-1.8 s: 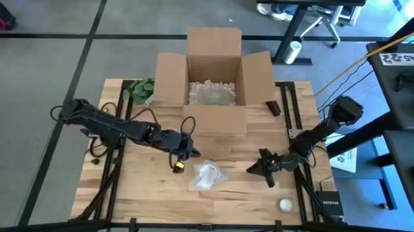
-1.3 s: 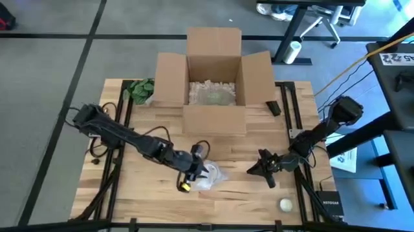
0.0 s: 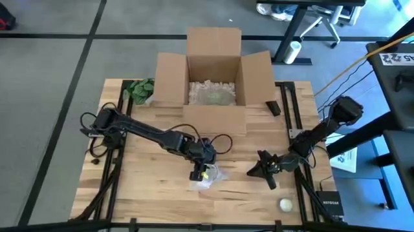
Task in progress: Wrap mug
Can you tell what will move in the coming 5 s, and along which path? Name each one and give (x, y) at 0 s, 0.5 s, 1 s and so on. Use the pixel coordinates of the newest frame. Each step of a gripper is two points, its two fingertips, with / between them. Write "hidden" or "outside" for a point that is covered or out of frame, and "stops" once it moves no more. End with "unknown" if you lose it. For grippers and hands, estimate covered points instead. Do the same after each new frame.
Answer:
bubble-wrapped white mug: (208, 175) (207, 175) (207, 175) (207, 177) (211, 184) (225, 188) (230, 133) (229, 87) (210, 80) (210, 90) (207, 91)
left gripper: (202, 177)/(211, 167) (203, 175)/(209, 168) (203, 174)/(208, 169) (204, 177)/(209, 172) (208, 182)/(213, 178) (221, 180)/(228, 173) (222, 126)/(227, 120) (219, 80)/(222, 75) (204, 73)/(208, 69) (206, 84)/(211, 79) (205, 85)/(211, 80)

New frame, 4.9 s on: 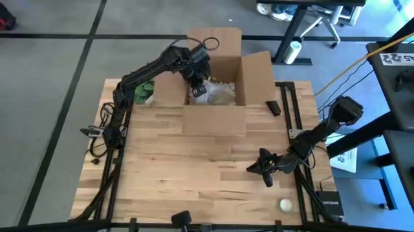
open cardboard box: (214, 82) (215, 82) (216, 83) (218, 85) (220, 87) stops
left gripper: (205, 87)/(211, 82) (207, 79)/(213, 73) (206, 82)/(212, 78) (208, 82)/(214, 77) (209, 81)/(215, 76) (210, 81)/(217, 75) (206, 80)/(217, 73) (204, 83)/(213, 75) (202, 91)/(207, 83) (199, 95)/(201, 90) (180, 102)/(181, 100)

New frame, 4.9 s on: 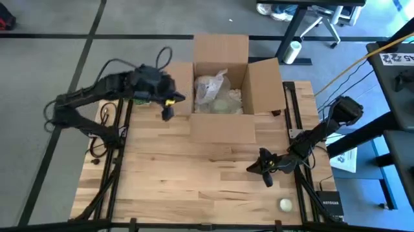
left gripper: (184, 99)/(185, 97) (164, 113)/(164, 112) (159, 120)/(159, 119) (160, 122)/(160, 121) stops
right gripper: (246, 169)/(246, 170) (246, 167)/(246, 168) (246, 166)/(246, 168) (246, 166)/(246, 167) (245, 165)/(245, 166) (247, 159)/(247, 161) (254, 146)/(254, 148) (262, 138)/(262, 140) (262, 139)/(262, 140) (260, 139)/(261, 141) (261, 131)/(262, 132)

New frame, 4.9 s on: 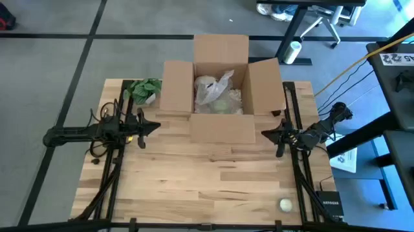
right gripper: (261, 132)/(261, 133) (263, 125)/(263, 126) stops

